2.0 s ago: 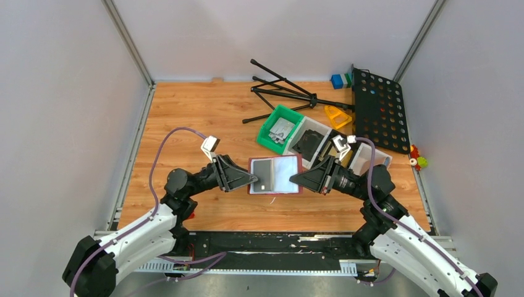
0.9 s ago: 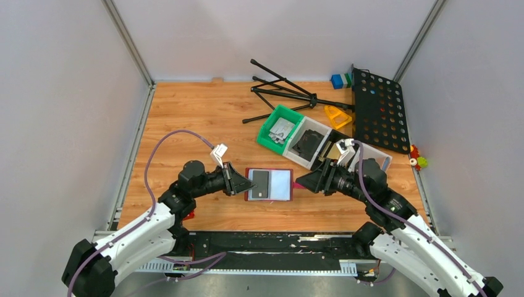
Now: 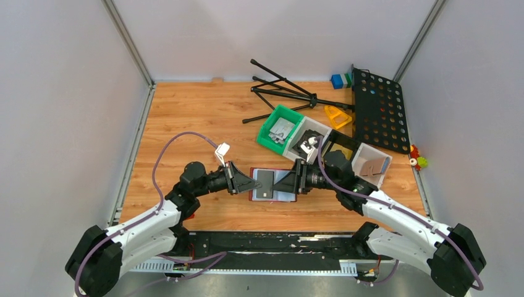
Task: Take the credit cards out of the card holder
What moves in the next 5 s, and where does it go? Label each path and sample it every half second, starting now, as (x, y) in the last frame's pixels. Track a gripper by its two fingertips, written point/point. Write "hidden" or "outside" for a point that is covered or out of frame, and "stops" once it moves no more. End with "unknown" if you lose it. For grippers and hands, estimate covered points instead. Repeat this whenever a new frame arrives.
red card holder: (273, 185) (274, 184) (274, 184) (271, 189) (268, 197) (267, 201) (269, 202) (270, 202) (271, 203) (273, 196) (274, 189)
dark gray credit card: (265, 184) (266, 182) (266, 183) (264, 188) (261, 195) (260, 199) (261, 199) (264, 200) (266, 202) (268, 195) (269, 188)
robot's left gripper: (261, 184)/(261, 184) (262, 182)/(262, 182) (262, 182)/(262, 182) (260, 186)/(260, 186) (256, 196)/(256, 196) (255, 200)/(260, 201) (257, 201)/(260, 201) (260, 200)/(260, 200) (259, 200)/(259, 200) (262, 192)/(262, 192) (263, 188)/(263, 188)
robot's right gripper: (273, 187)/(276, 187) (271, 186)/(274, 186) (272, 188)/(273, 188) (272, 186)/(274, 187) (272, 200)/(276, 201) (268, 201)/(271, 202) (269, 201)/(271, 202) (268, 201)/(271, 202) (268, 200)/(273, 201) (268, 194)/(271, 196) (271, 191)/(274, 193)

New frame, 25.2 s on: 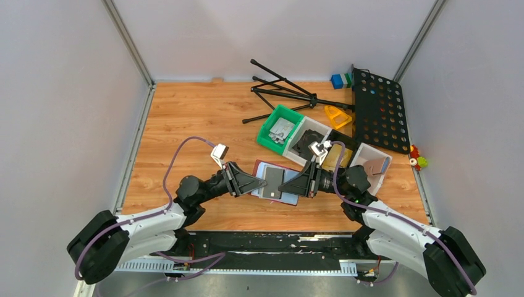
red card holder: (276, 182) (276, 183) (274, 183) (270, 180) (258, 175) (249, 181) (248, 182) (249, 185) (250, 189) (249, 191) (249, 194)
dark gray credit card: (273, 183) (273, 184) (273, 185) (279, 181) (293, 168) (306, 146) (307, 145) hidden hidden (308, 144) (308, 144)
robot's left gripper: (267, 181)/(266, 181) (267, 182)/(267, 182) (264, 181)/(264, 181) (260, 179)/(260, 179) (250, 174)/(250, 174) (245, 181)/(245, 181) (243, 183)/(243, 183) (243, 183)/(243, 183) (245, 185)/(245, 185) (242, 189)/(242, 189) (242, 192)/(242, 192)
robot's right gripper: (278, 187)/(278, 187) (279, 187)/(278, 186) (279, 186)/(279, 186) (284, 184)/(284, 184) (298, 171)/(298, 171) (307, 152)/(307, 152) (309, 137)/(310, 137) (311, 135)/(320, 138) (285, 157)/(299, 156) (262, 192)/(270, 190) (256, 196)/(256, 196)

